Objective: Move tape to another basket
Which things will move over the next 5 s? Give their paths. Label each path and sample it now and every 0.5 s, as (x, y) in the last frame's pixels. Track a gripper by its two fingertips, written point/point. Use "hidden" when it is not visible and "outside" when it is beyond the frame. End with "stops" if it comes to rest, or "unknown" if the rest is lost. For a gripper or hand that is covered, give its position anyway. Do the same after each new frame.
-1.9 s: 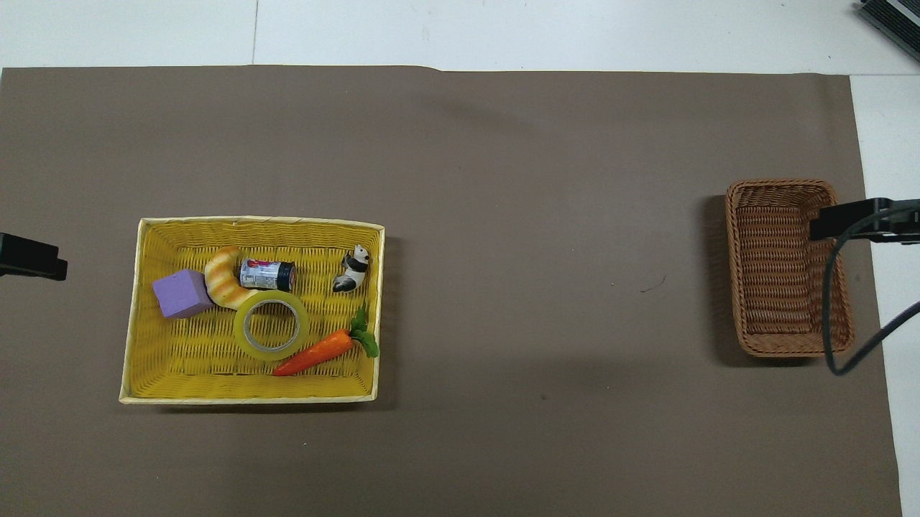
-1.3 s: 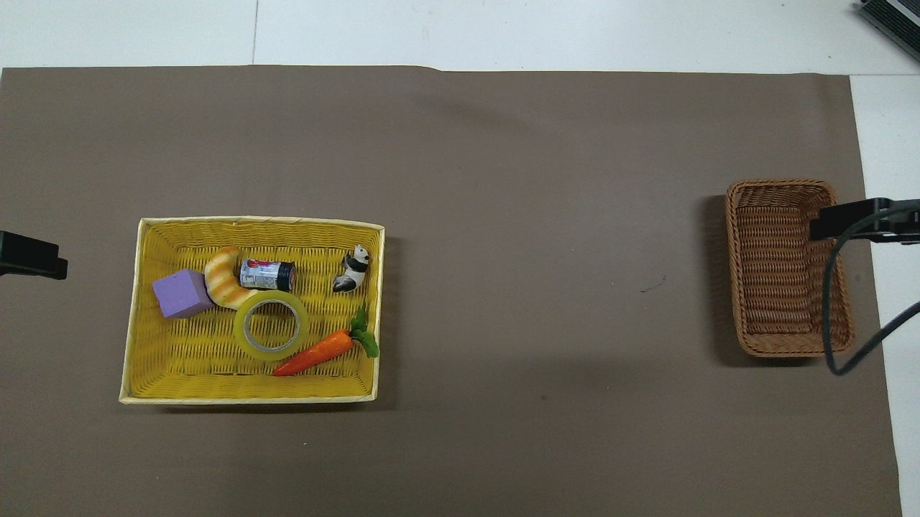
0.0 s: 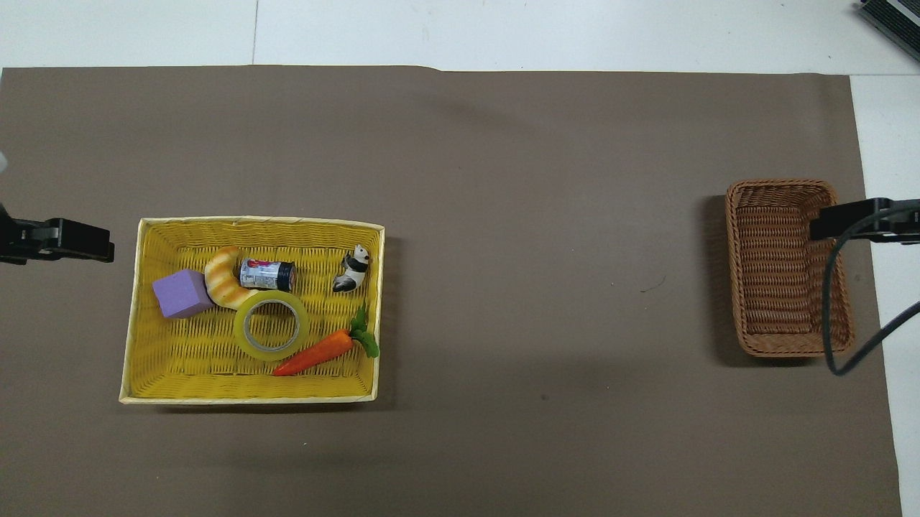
yellow tape roll: (270, 325) (270, 325) (270, 325) (270, 325) (270, 324) (267, 314) (266, 282) (342, 296) (430, 318) (500, 342) (513, 336)
robot's left gripper: (103, 251)/(20, 254) (186, 271)/(114, 272) (223, 297)/(158, 296) (252, 320)/(193, 317) (255, 327)/(228, 326) (237, 303)/(223, 302) (229, 275)/(214, 274) (302, 268)/(287, 270) (418, 324)/(402, 325) (480, 347)/(465, 350) (487, 329)/(472, 329)
robot's right gripper: (905, 232)/(820, 229) (905, 232)/(820, 229) (905, 232)/(820, 229) (905, 232)/(820, 229) (905, 232)/(820, 229) (905, 232)/(820, 229) (905, 232)/(820, 229) (905, 232)/(820, 229) (872, 235)/(790, 235) (750, 258)/(681, 266) (676, 274)/(622, 287)

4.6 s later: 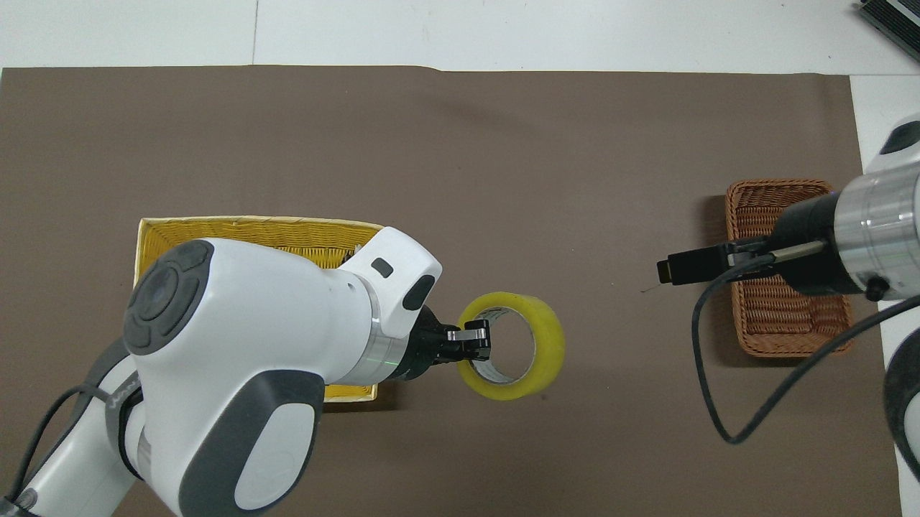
yellow tape roll: (510, 346) (513, 334) (527, 331) (540, 318) (547, 314) (557, 309) (601, 288) (717, 255) (789, 237) (802, 236) (791, 247)
robot's left gripper: (483, 346)/(467, 349) (488, 327)/(474, 328) (497, 328)/(482, 328) (517, 309)/(502, 310) (519, 310)/(504, 310) (526, 295)/(476, 314) (411, 275)/(351, 301) (258, 237)/(193, 252) (141, 257)/(69, 261) (125, 248)/(48, 250) (121, 246)/(43, 248)
robot's right gripper: (737, 259)/(670, 269) (669, 276)/(616, 289) (621, 278)/(569, 294) (592, 285)/(540, 302) (567, 295)/(548, 300) (565, 297)/(565, 297) (600, 284)/(600, 284) (746, 245)/(746, 245) (788, 225)/(788, 225) (808, 241)/(808, 241) (792, 247)/(792, 247)

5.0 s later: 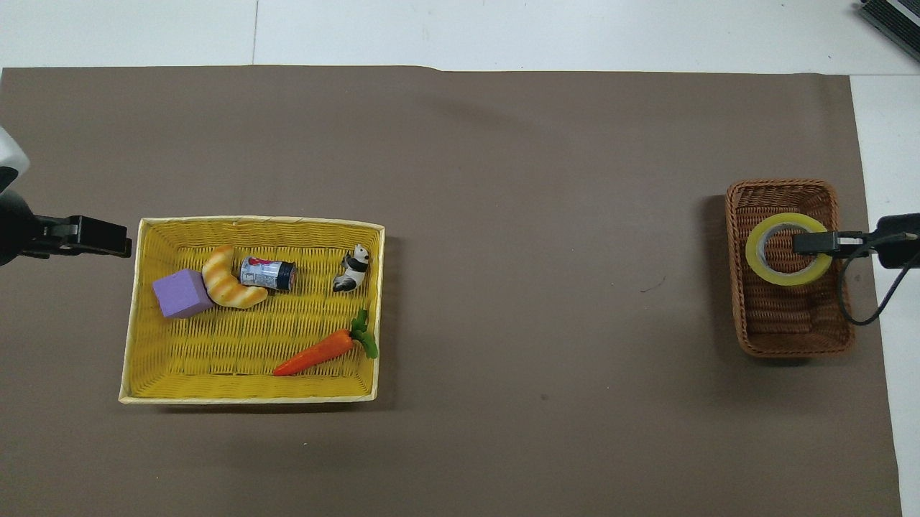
robot's right gripper: (792, 247)/(792, 247) (788, 251)/(783, 250) (808, 248)/(784, 244) (844, 194)/(805, 197) (834, 176)/(774, 178) (801, 218)/(733, 209) (872, 249)/(788, 237) (901, 277)/(811, 268) (897, 271)/(809, 264) (911, 272)/(824, 267) (913, 272)/(827, 270)

